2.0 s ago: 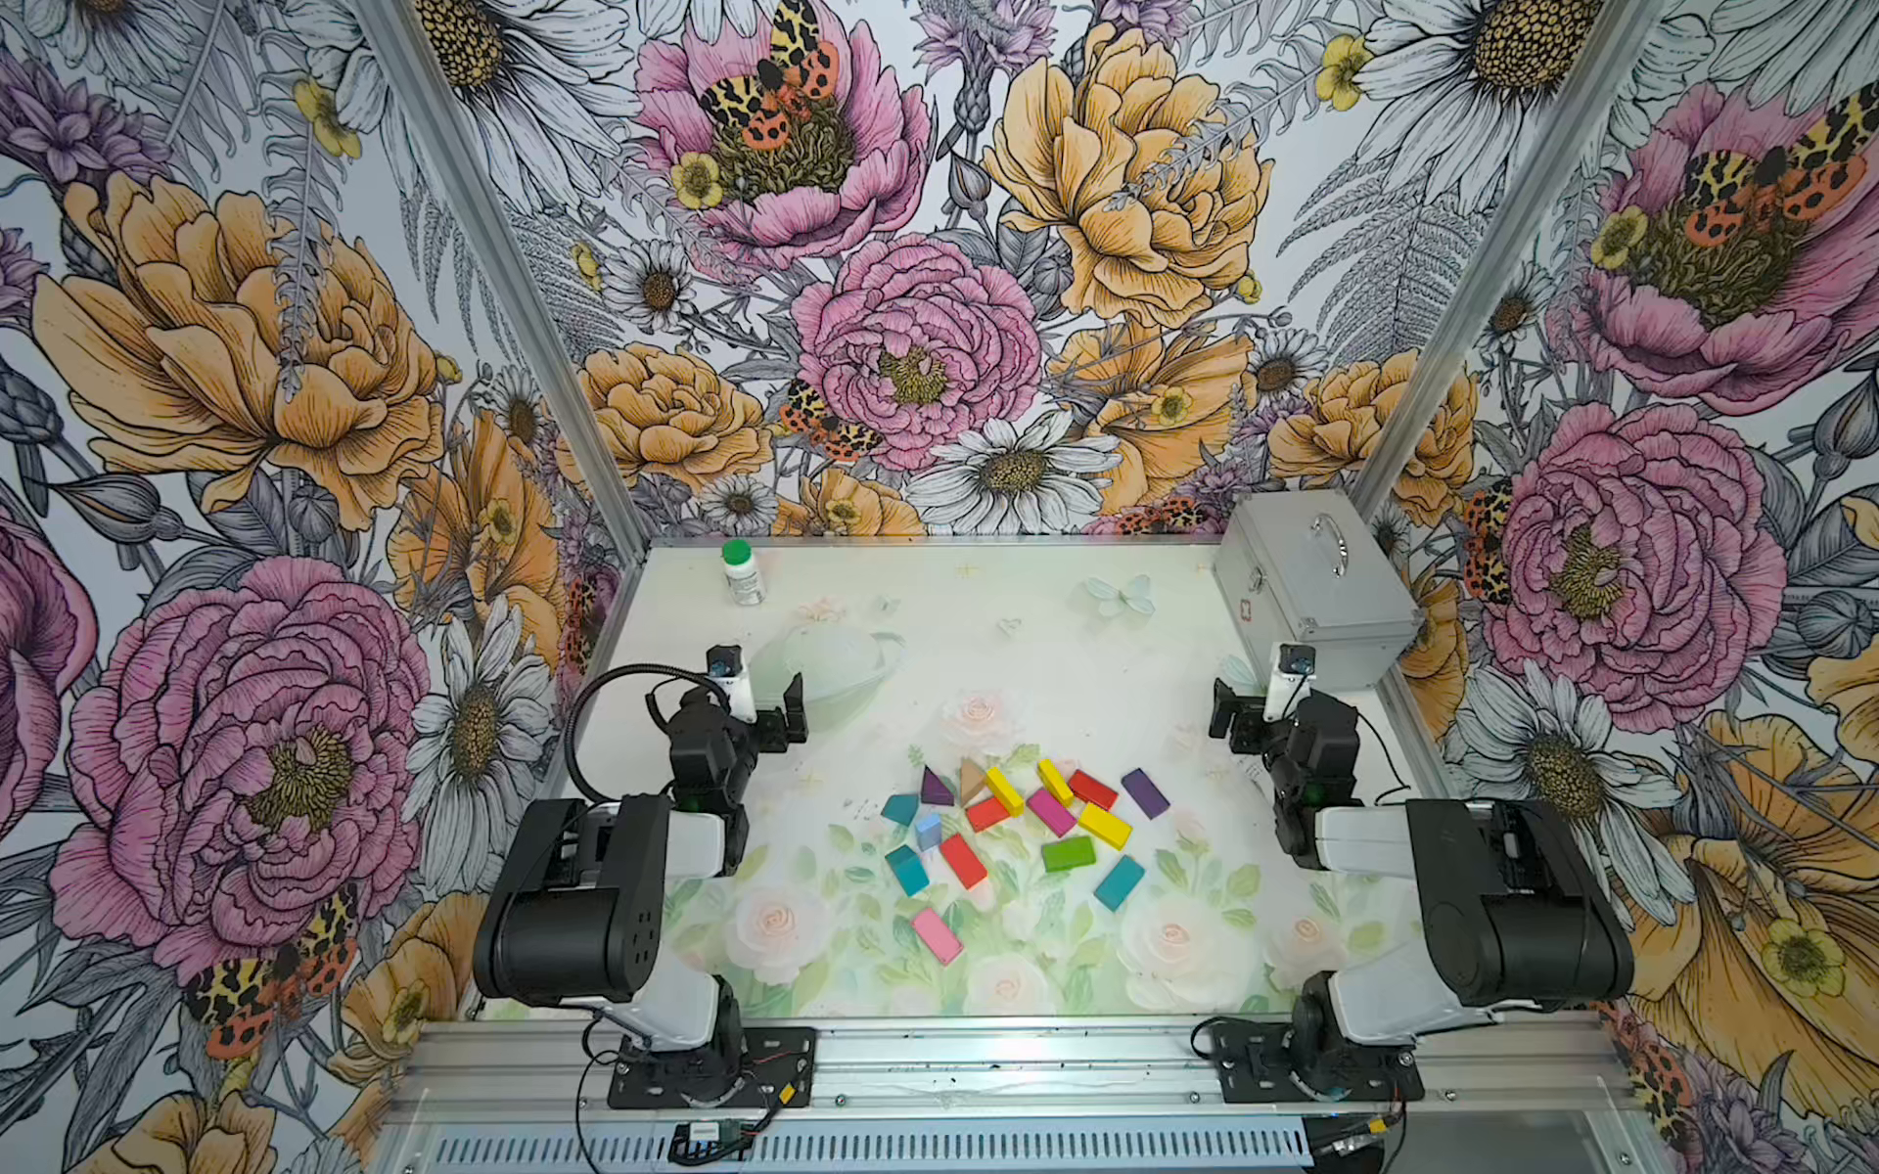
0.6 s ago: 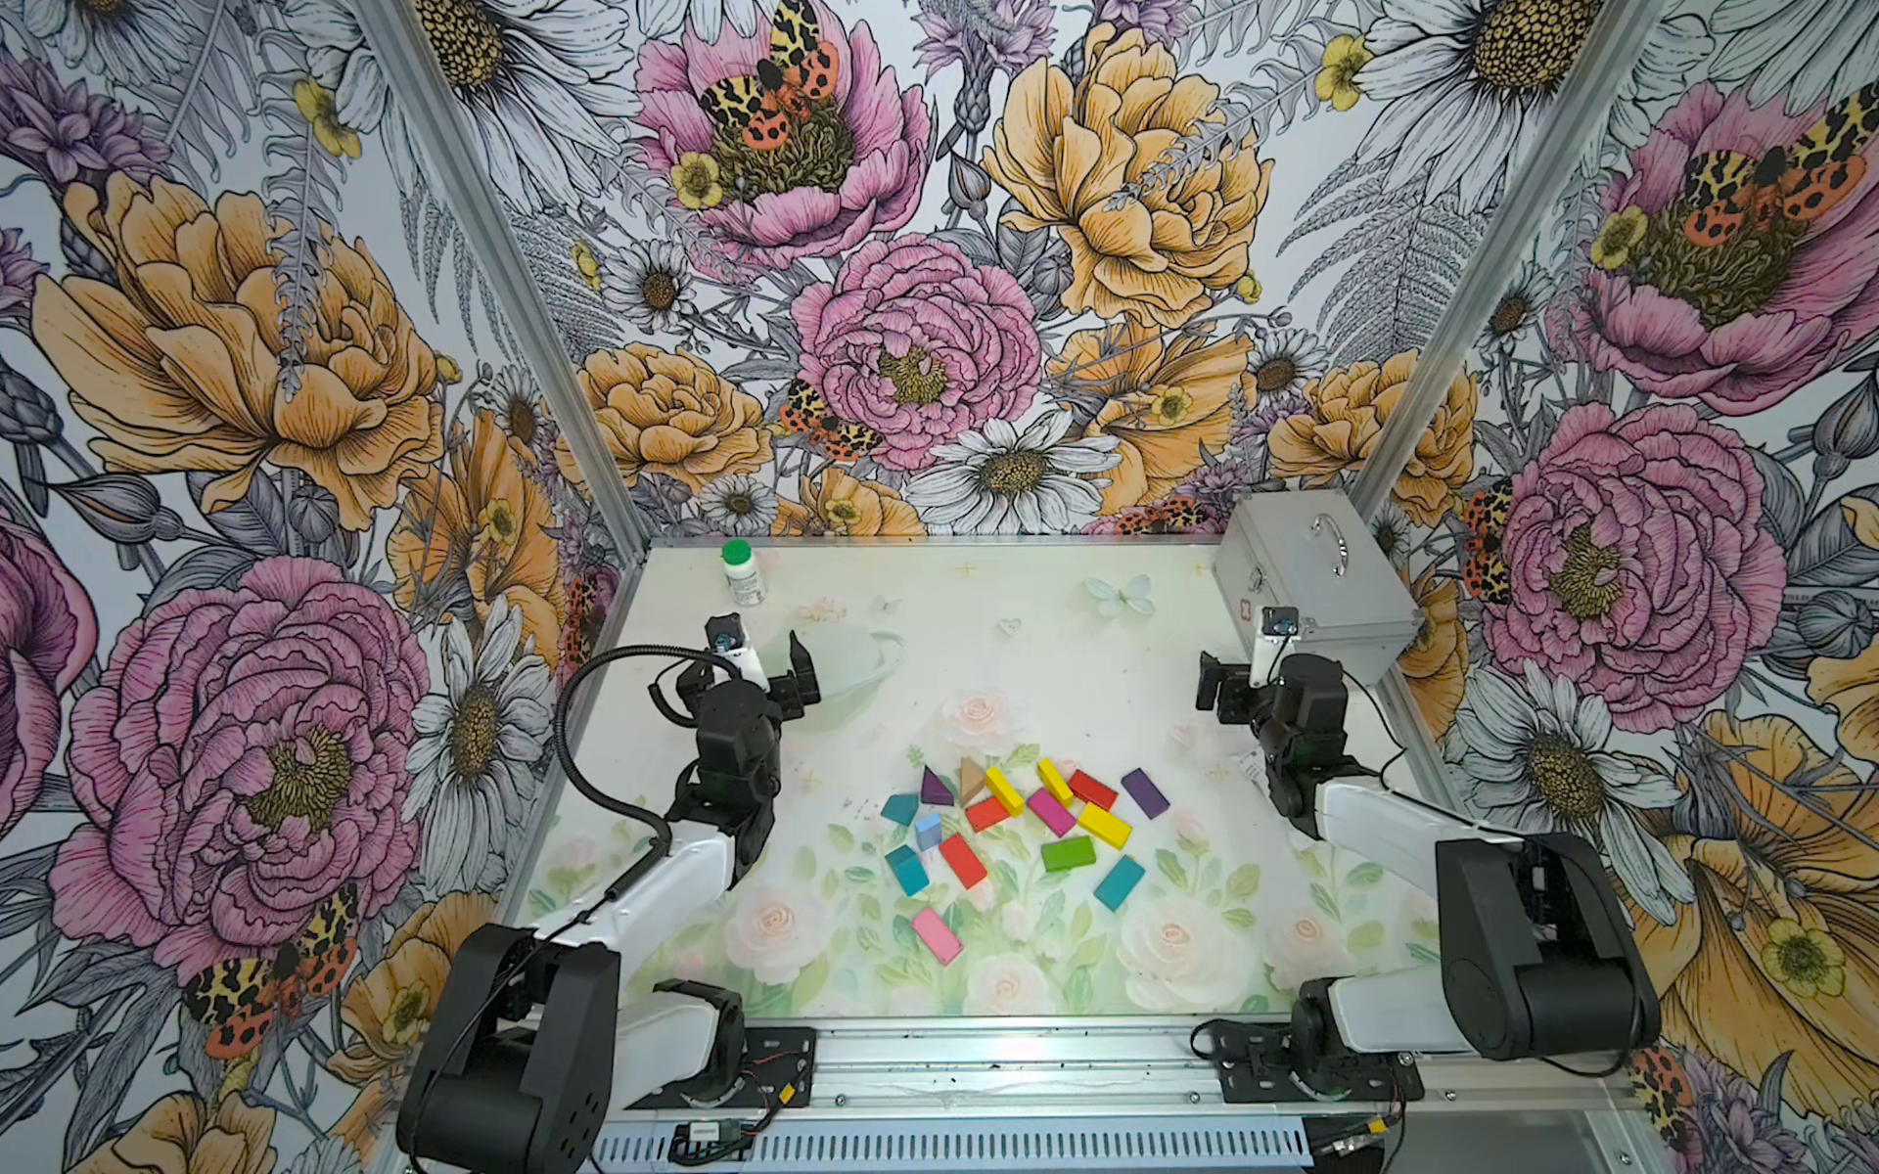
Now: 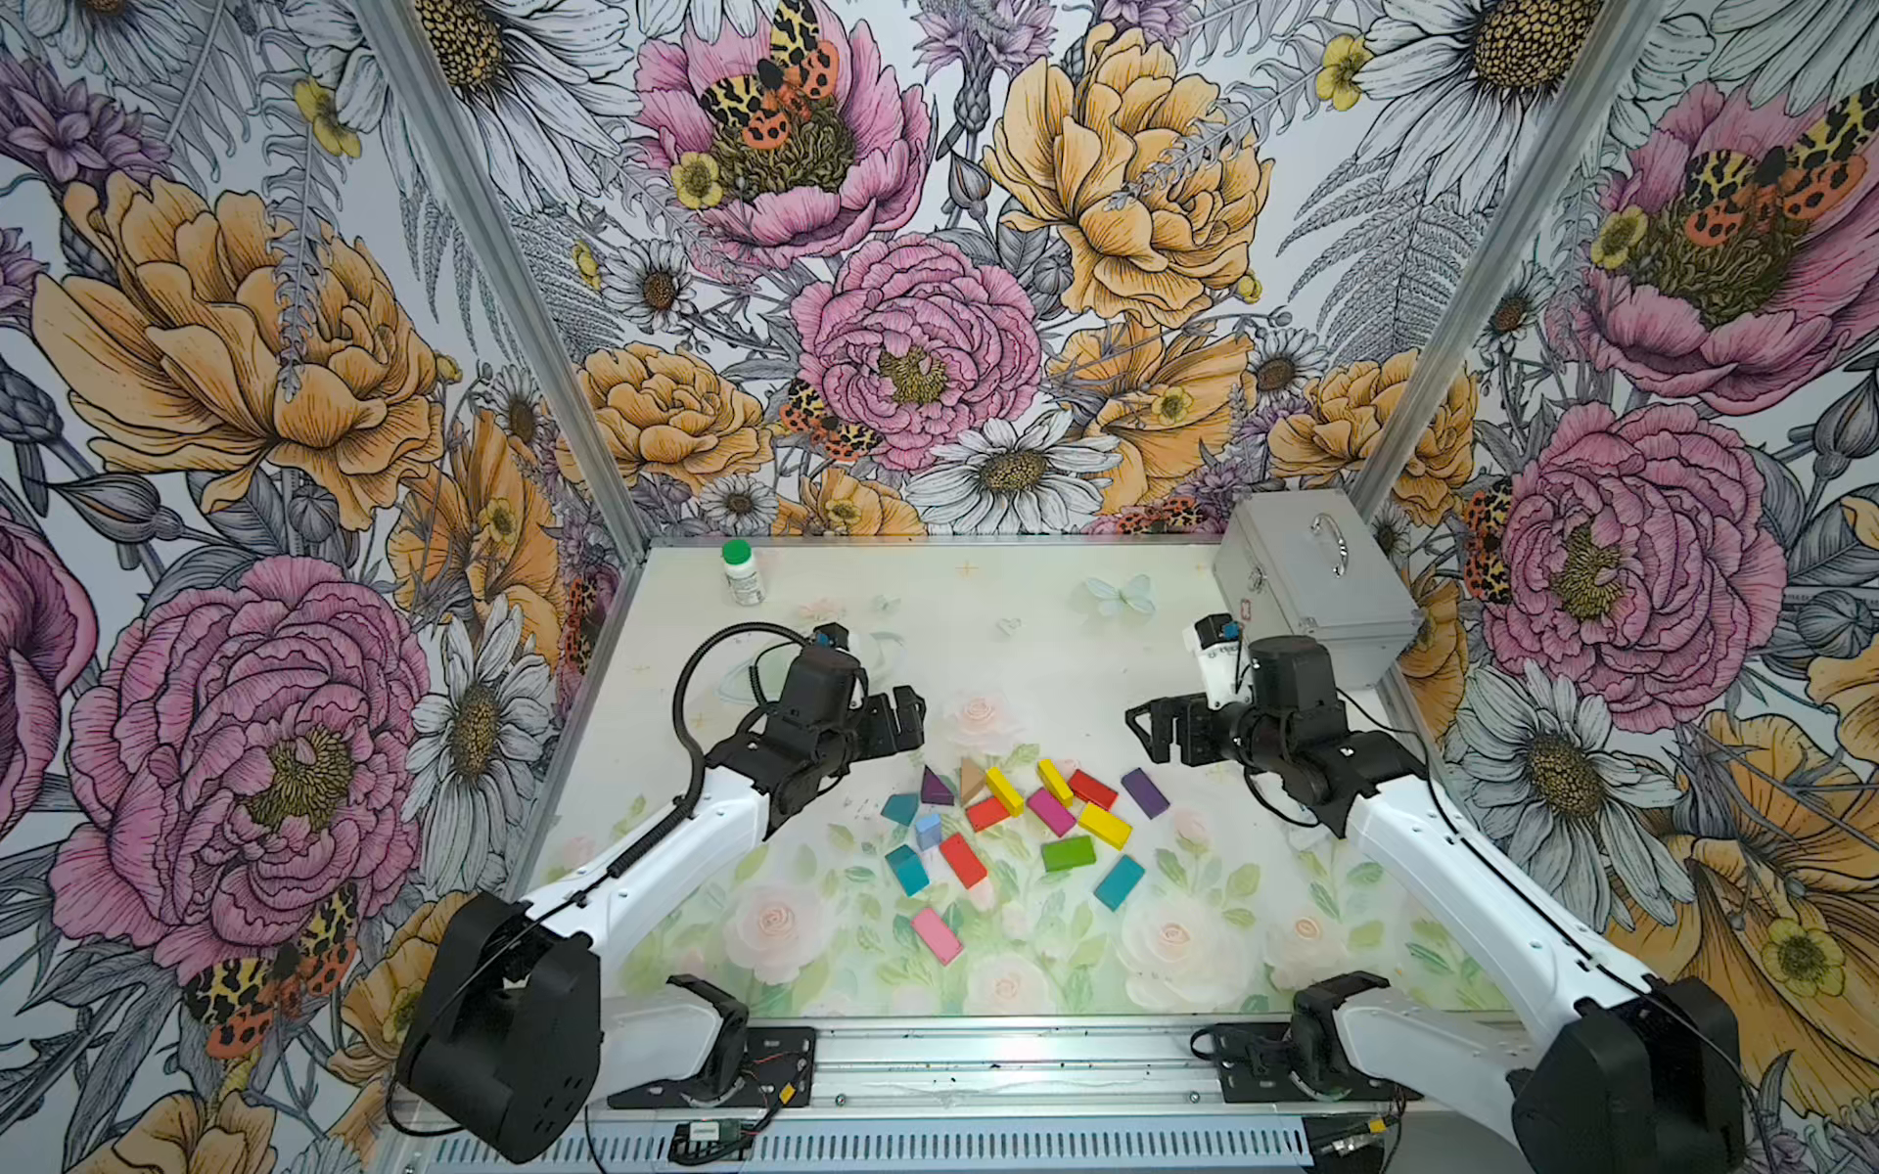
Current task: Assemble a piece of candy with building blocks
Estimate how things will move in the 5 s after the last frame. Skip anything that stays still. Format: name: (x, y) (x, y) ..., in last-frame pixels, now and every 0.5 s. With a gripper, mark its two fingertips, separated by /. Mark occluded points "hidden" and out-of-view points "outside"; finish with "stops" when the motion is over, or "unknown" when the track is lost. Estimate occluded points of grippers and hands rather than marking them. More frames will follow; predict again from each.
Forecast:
yellow block: (1054, 781) (1054, 781) (1054, 781) (1049, 773) (1022, 741) (1001, 738) (1017, 742) (1019, 736) (1019, 731) hidden hidden
left gripper: (919, 699)/(916, 734) (942, 724)/(941, 761) (951, 730)/(951, 770) (947, 723)/(949, 764) (937, 717)/(940, 758) (929, 720)/(929, 761) stops
right gripper: (1130, 716)/(1151, 760) (1076, 756)/(1101, 783) (1047, 775)/(1072, 787) (1037, 769)/(1062, 777) (1011, 733)/(1039, 746) (993, 731)/(1016, 736) (1008, 733)/(1029, 731) (1009, 722)/(1032, 725) (1004, 741)/(1034, 755) (989, 777)/(1019, 786) (991, 779)/(1020, 788)

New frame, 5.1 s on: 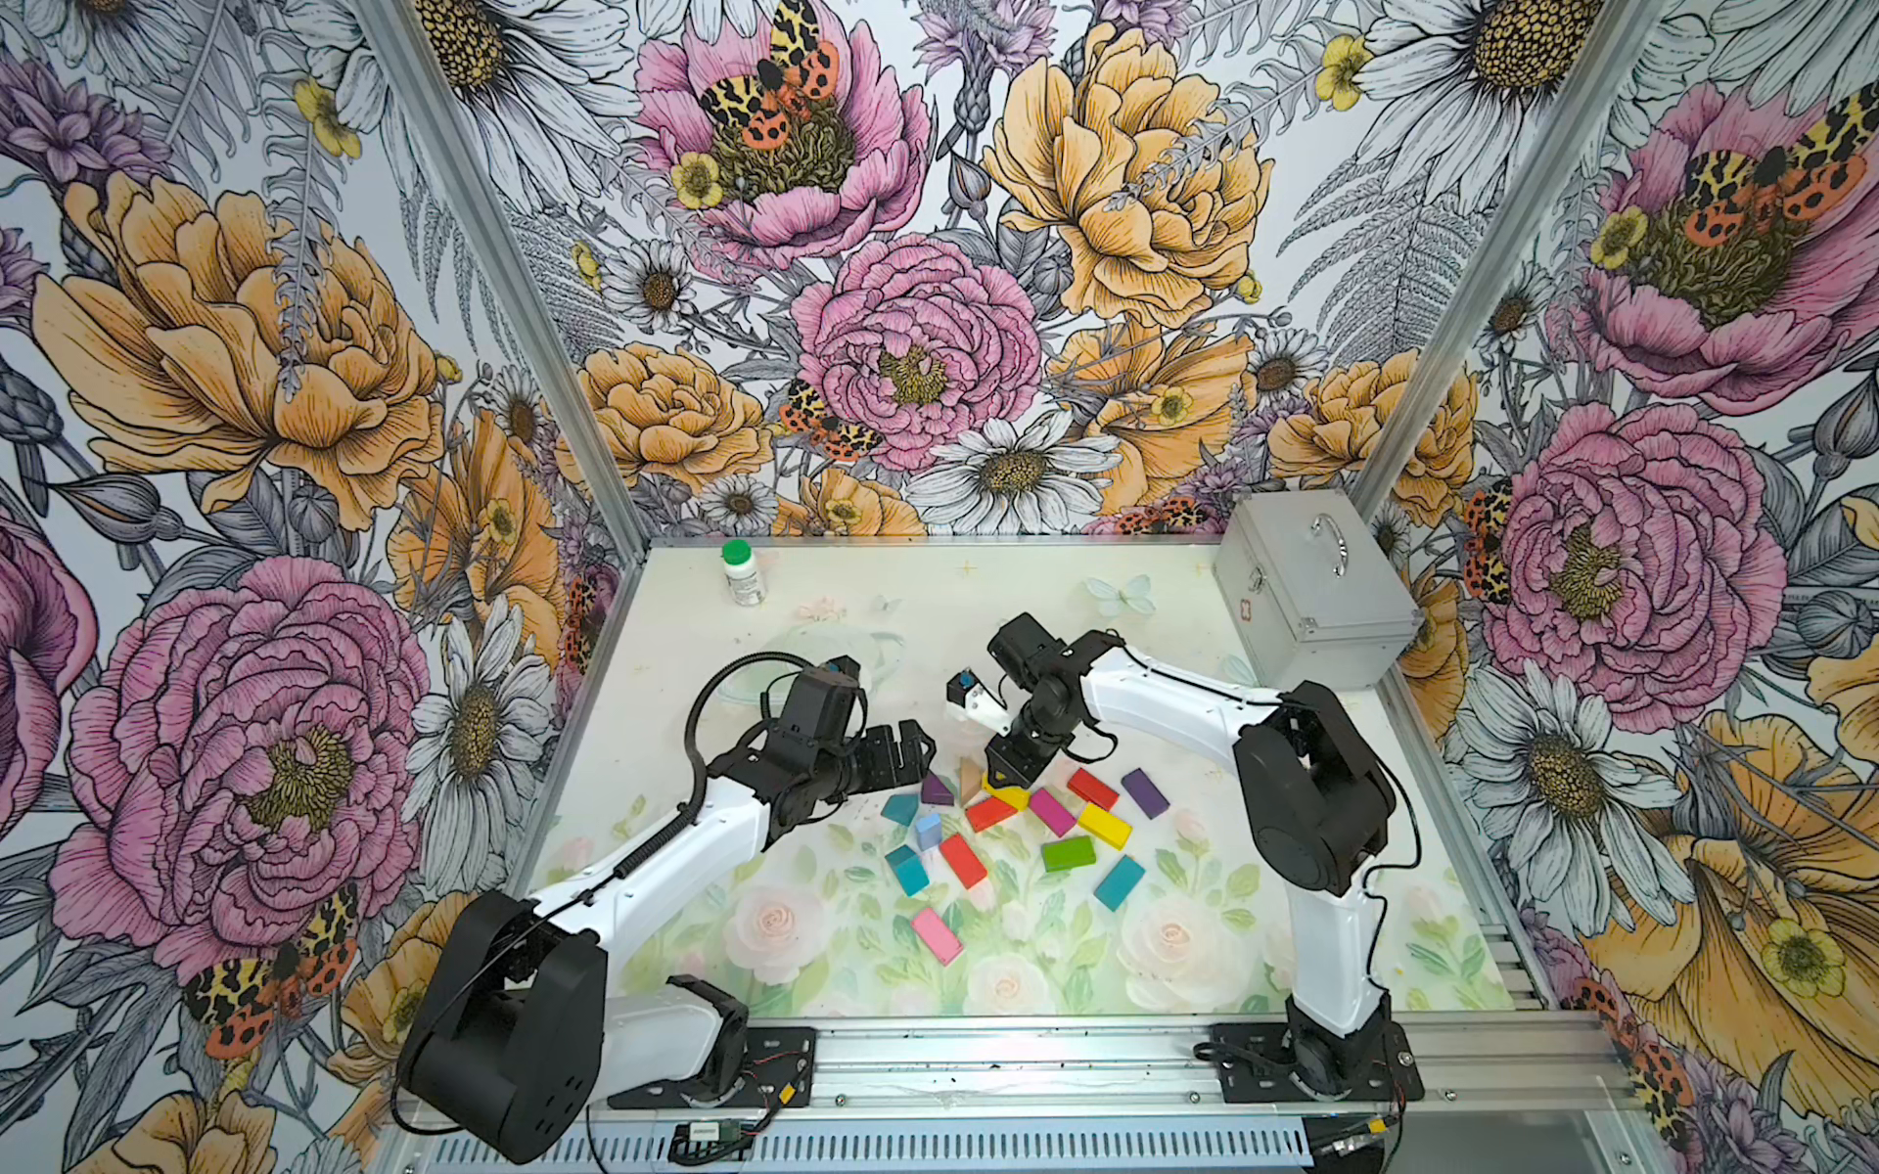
yellow block: (1007, 790) (1039, 764) (1071, 739) (1082, 733) (1091, 731) (1093, 730) (1095, 728) (1095, 728) hidden hidden hidden
left gripper: (925, 731)/(928, 772) (944, 729)/(945, 771) (962, 728)/(963, 769) (968, 724)/(968, 765) (971, 717)/(971, 759) (973, 716)/(973, 757) (975, 716)/(975, 757) (975, 716)/(975, 757) (973, 716)/(973, 757) (966, 713)/(966, 754) (957, 713)/(957, 754)
right gripper: (992, 778)/(1022, 787) (1024, 752)/(1052, 761) (1056, 727)/(1083, 736) (1068, 720)/(1094, 728) (1076, 717)/(1102, 723) (1073, 716)/(1099, 724) (1067, 716)/(1093, 727) (1074, 722)/(1101, 731) (1071, 718)/(1103, 735) (1064, 720)/(1102, 737) (1069, 736)/(1119, 734)

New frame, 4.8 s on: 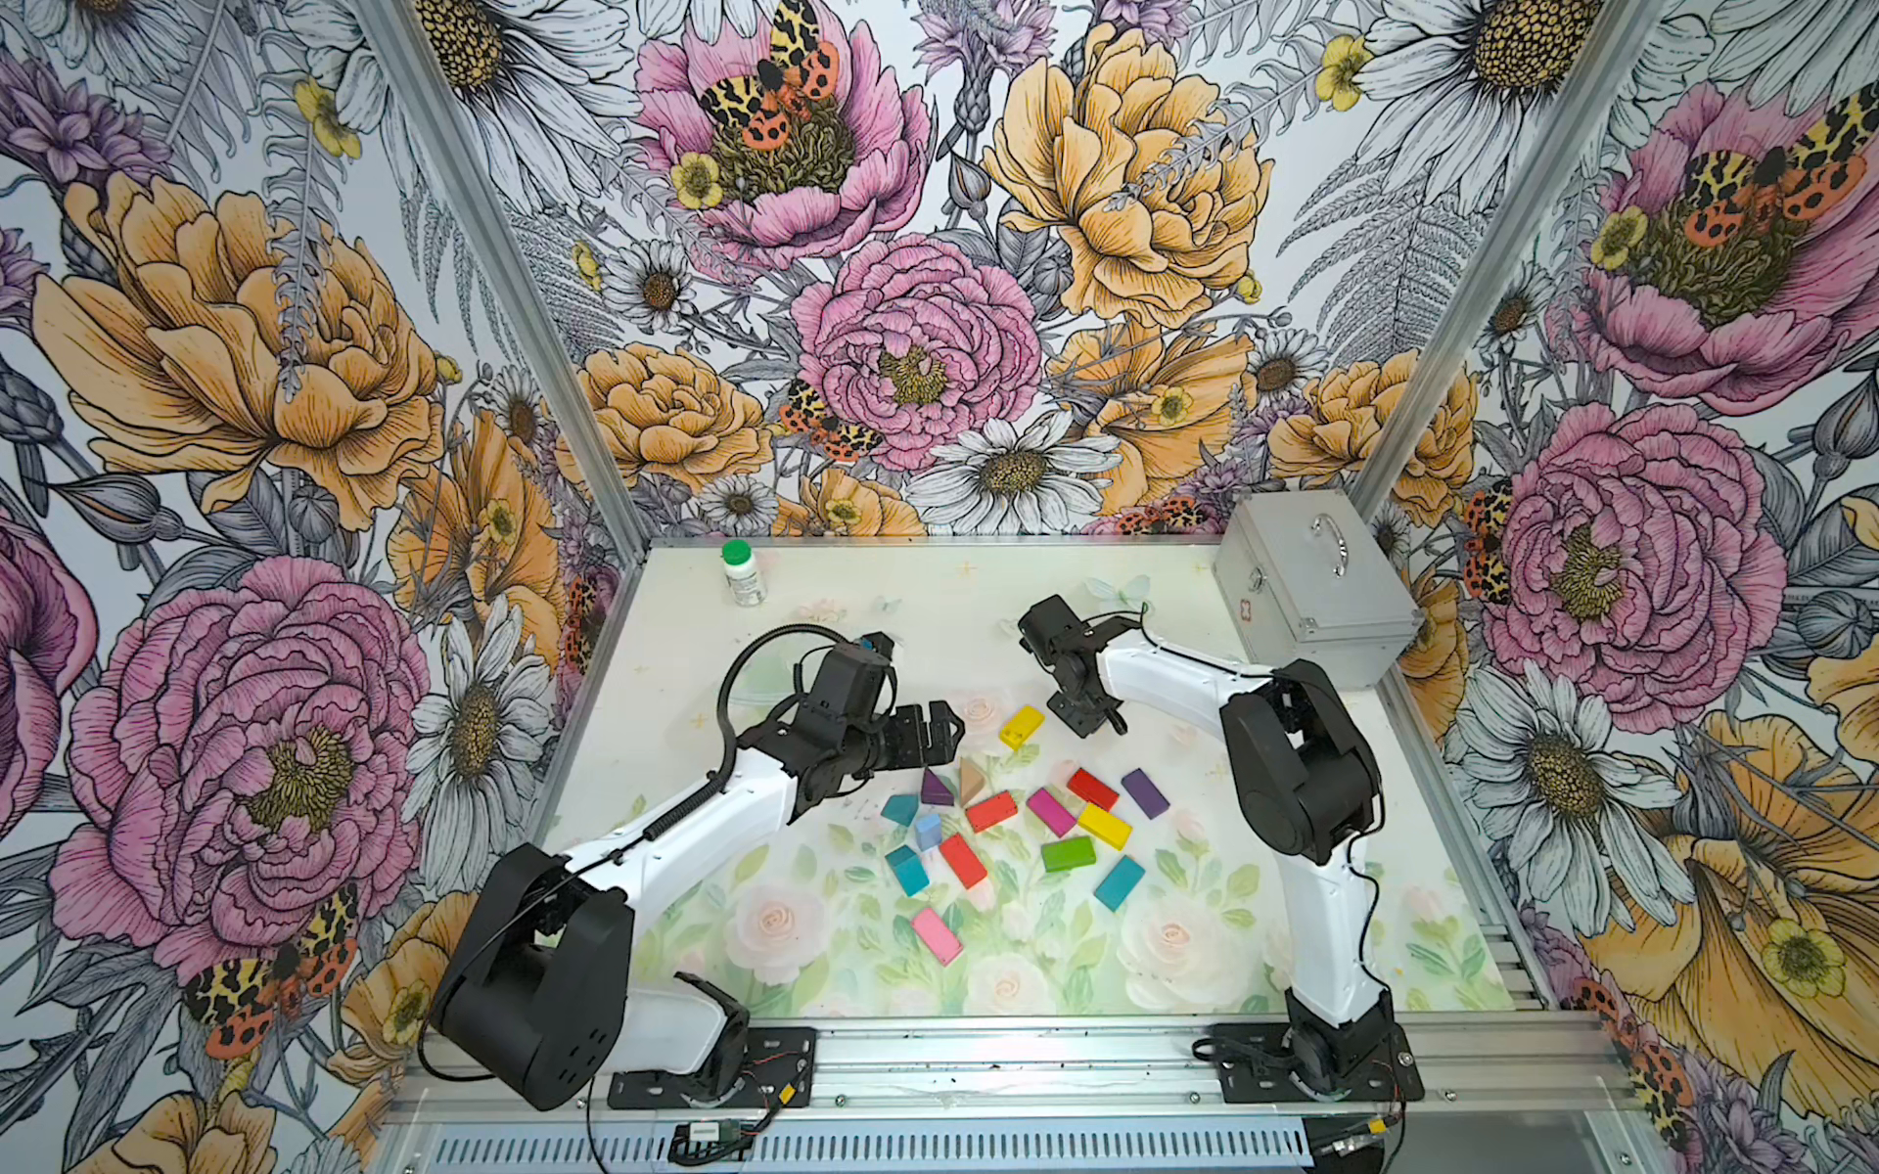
right gripper: (1075, 731)/(1122, 731) (1060, 743)/(1116, 740) (1075, 699)/(1101, 725) (1064, 709)/(1090, 727) (1048, 720)/(1074, 735) (1032, 731)/(1061, 741) (1009, 730)/(1045, 736) (997, 731)/(1032, 740) (1004, 763)/(1039, 772) (1002, 770)/(1037, 779) (995, 778)/(1028, 790)

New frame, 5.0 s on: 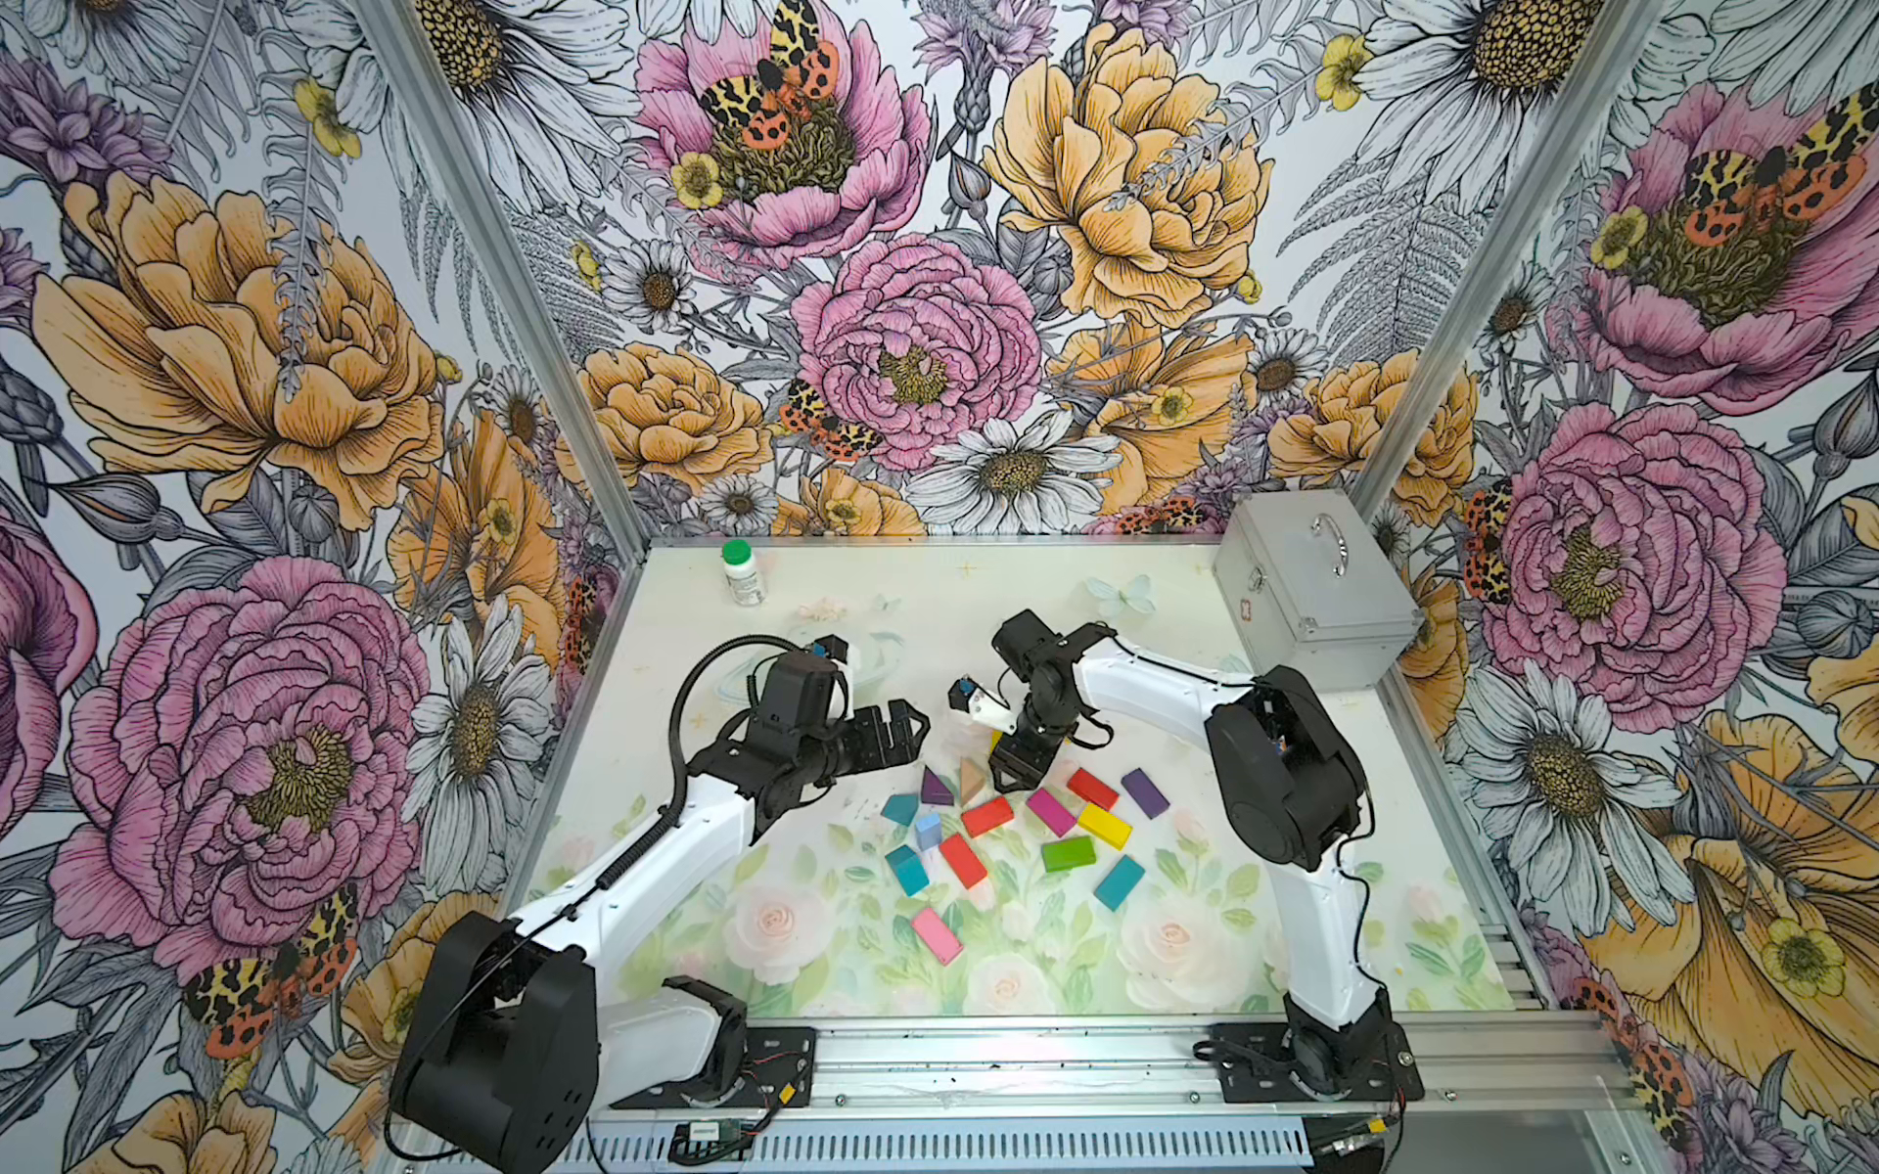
red block: (1092, 790) (1092, 790) (1092, 790) (1092, 790) (1092, 790) (1092, 790) (1092, 790) (1092, 790) (1092, 790) (1095, 790) (1051, 751)
left gripper: (922, 713)/(922, 751) (920, 713)/(920, 753) (919, 713)/(919, 754) (920, 713)/(920, 754) (923, 713)/(923, 754) (926, 709)/(926, 750) (929, 707)/(929, 748) (931, 707)/(931, 748) (972, 727)/(972, 768) (980, 731)/(980, 772) (964, 736)/(964, 777)
right gripper: (995, 778)/(1028, 790) (983, 748)/(1017, 760) (974, 726)/(1010, 738) (975, 728)/(1012, 739) (989, 718)/(1024, 724) (1000, 715)/(1035, 721) (1008, 717)/(1042, 724) (1010, 727)/(1042, 736) (1065, 772)/(1097, 789) (1077, 783)/(1109, 798) (1034, 745)/(1066, 763)

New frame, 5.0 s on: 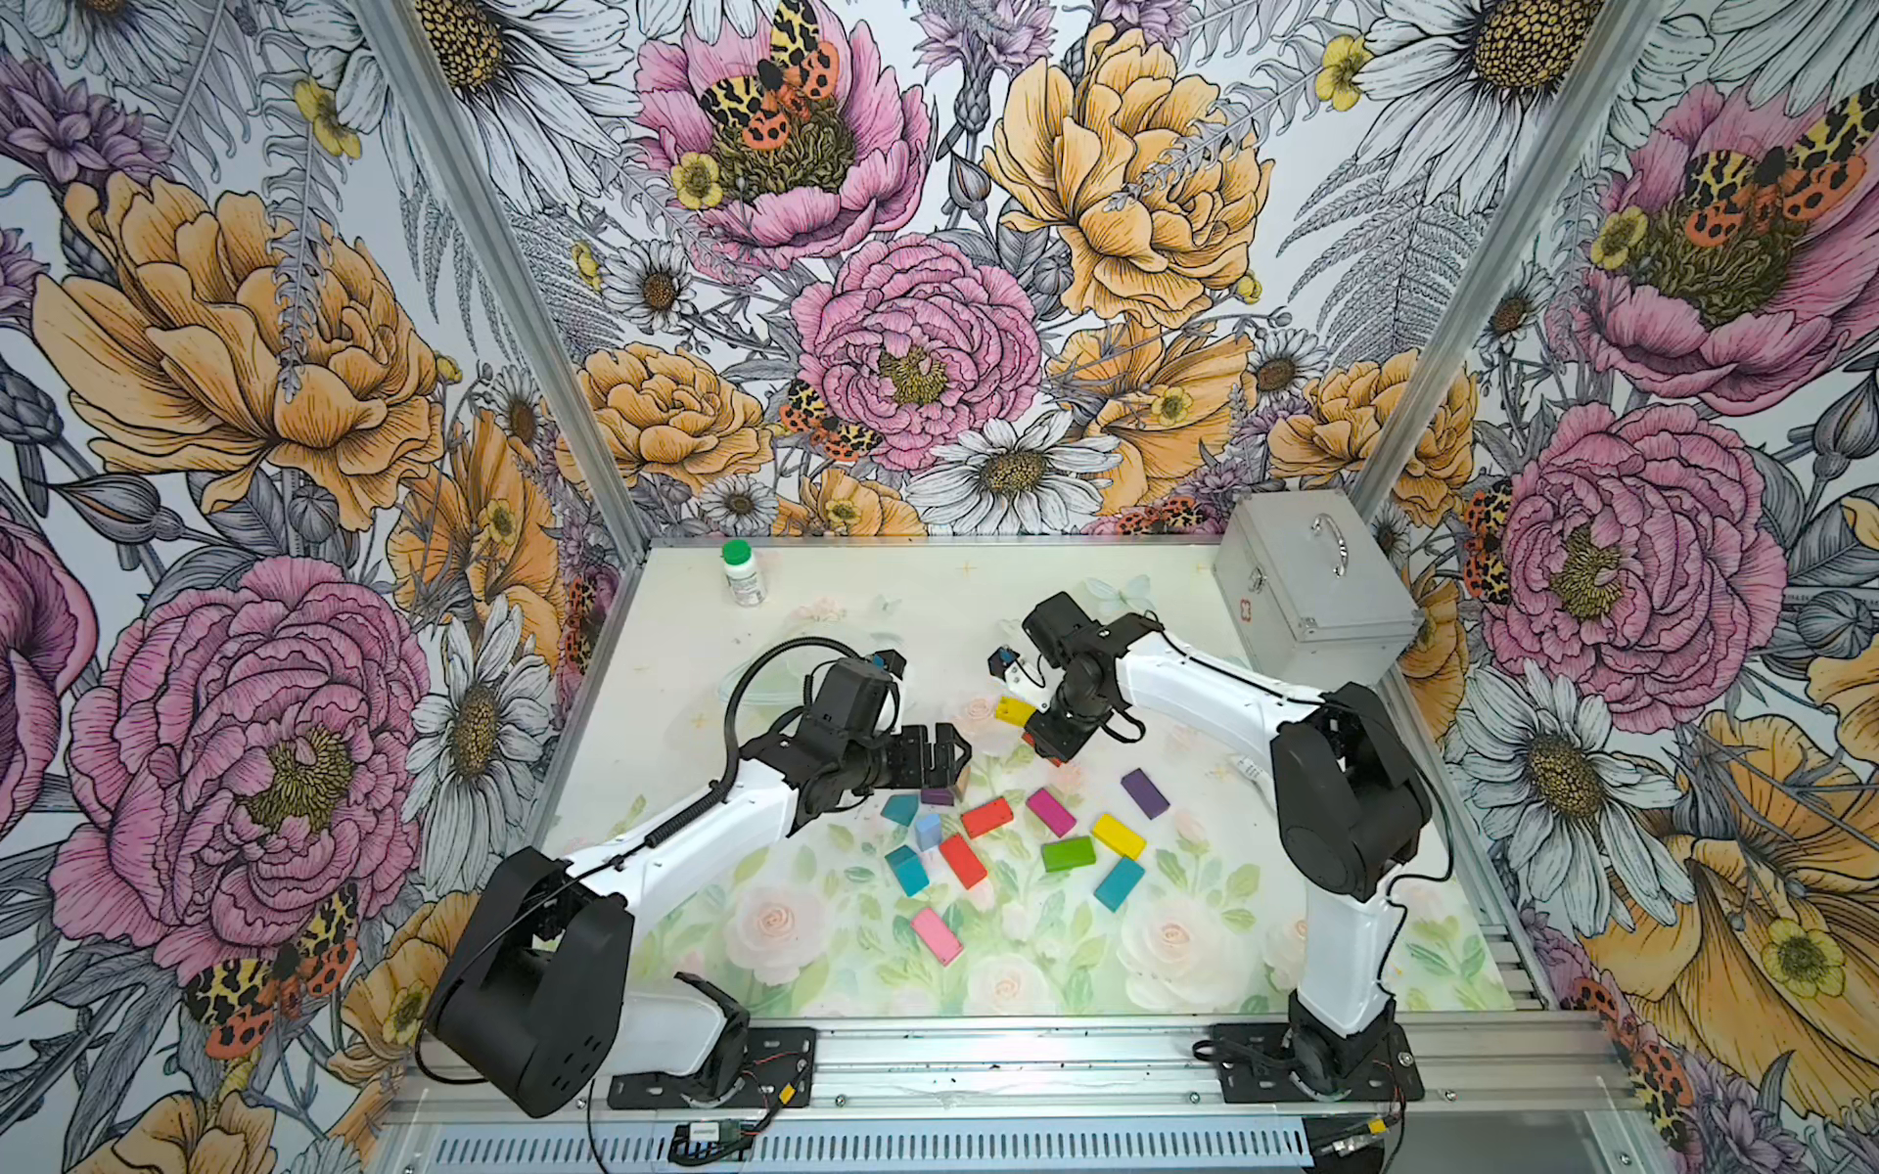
red block: (1048, 748) (1014, 748) (1005, 754) (1004, 754) (1004, 754) (1004, 754) (1004, 754) (1004, 754) hidden hidden hidden
left gripper: (963, 737)/(963, 778) (937, 739)/(937, 780) (934, 740)/(934, 781) (951, 742)/(951, 783) (959, 745)/(959, 786) (952, 738)/(952, 779) (947, 735)/(947, 776) (938, 741)/(938, 784) (932, 751)/(932, 793) stops
right gripper: (1030, 743)/(1063, 760) (999, 743)/(1032, 758) (990, 745)/(1022, 760) (1030, 784)/(1062, 801) (1026, 802)/(1058, 820) (1035, 781)/(1065, 796) (1032, 769)/(1064, 784) (1025, 768)/(1057, 783) (997, 792)/(1031, 805) (978, 814)/(1014, 823) (981, 821)/(1016, 830)

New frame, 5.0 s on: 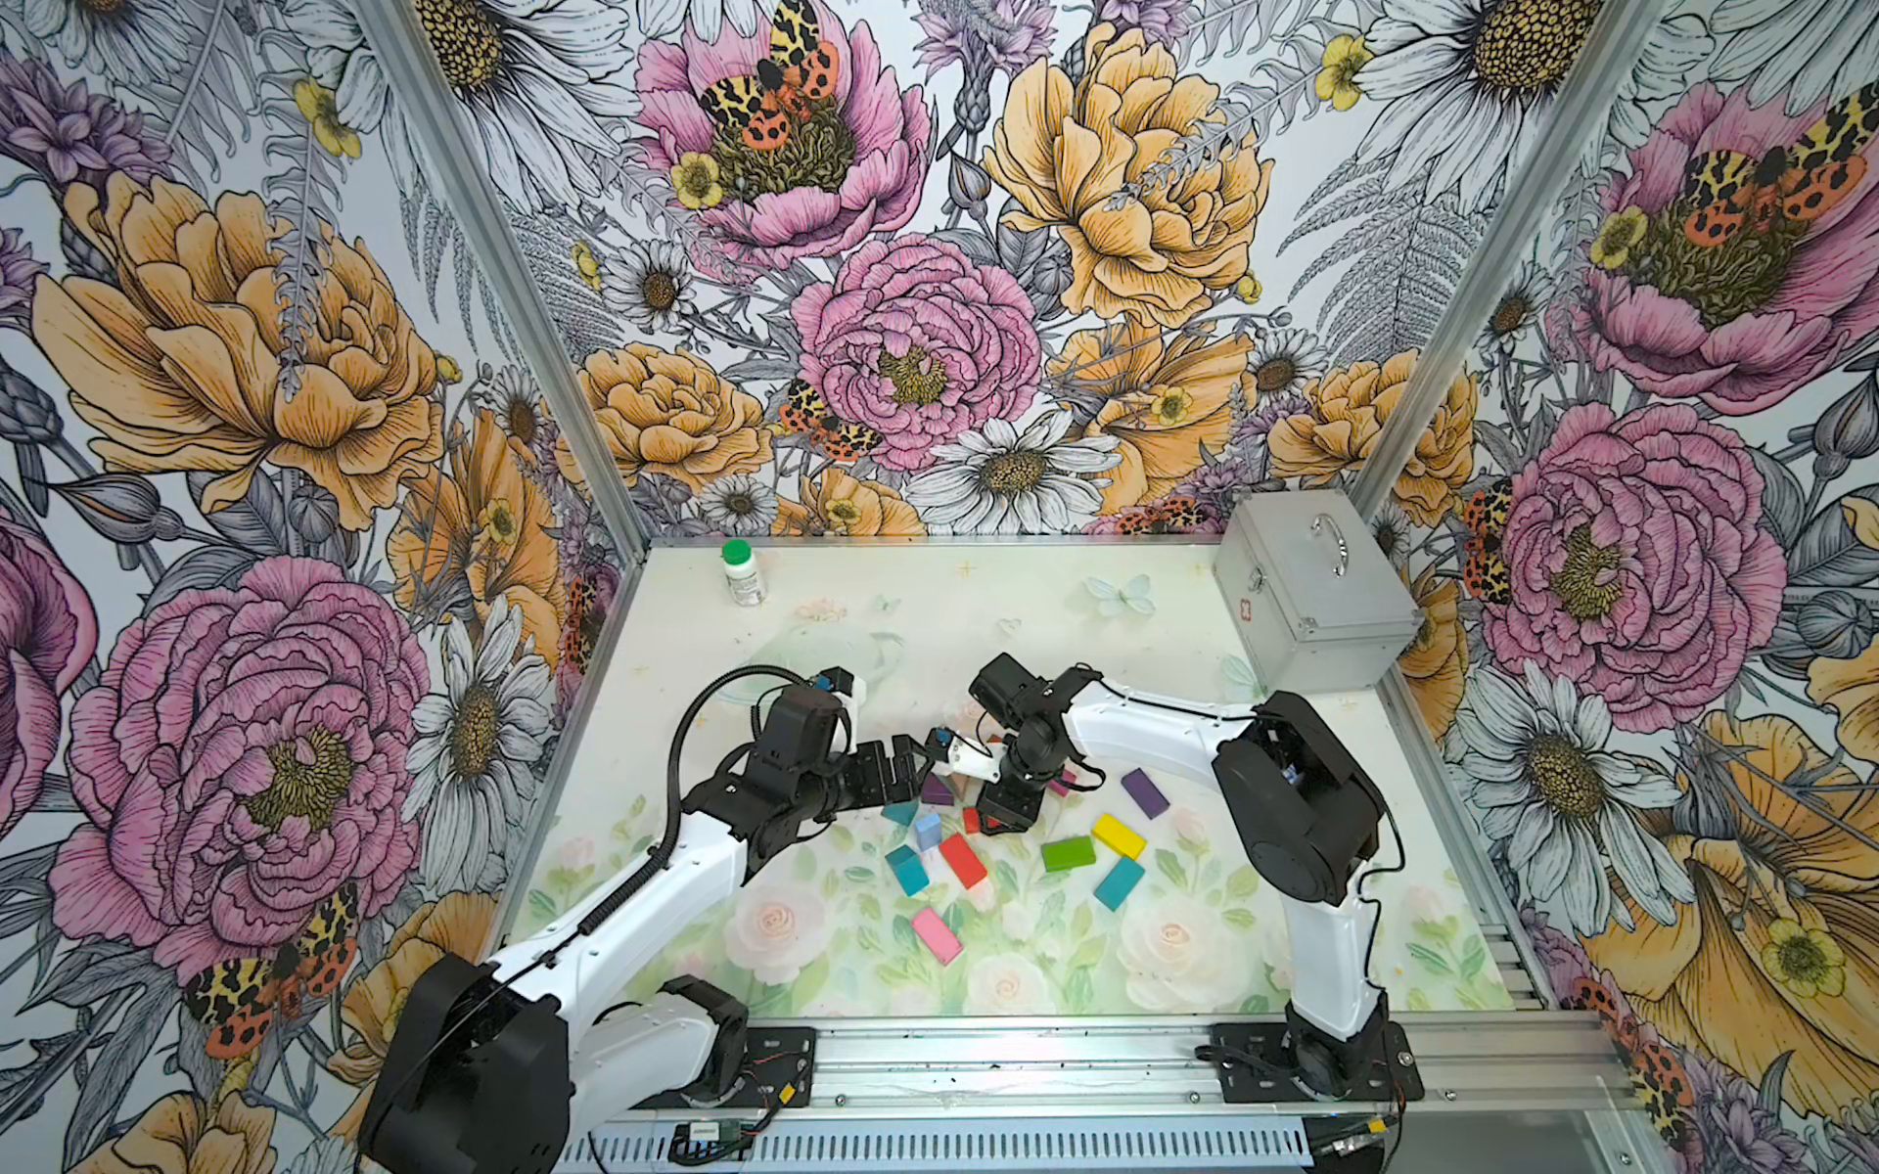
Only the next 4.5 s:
green block: (1069, 854) (1069, 854) (1069, 854) (1069, 853) (1069, 853) (1069, 852) (1062, 833) (1050, 802) (1046, 784) (1045, 778)
right gripper: (981, 822)/(1016, 831) (981, 810)/(1019, 819) (985, 808)/(1023, 819) (999, 815)/(1037, 828) (1021, 827)/(1057, 844) (1042, 840)/(1078, 860) (1043, 828)/(1078, 847) (1030, 798)/(1065, 816) (1025, 781)/(1061, 796) (1013, 757)/(1050, 771)

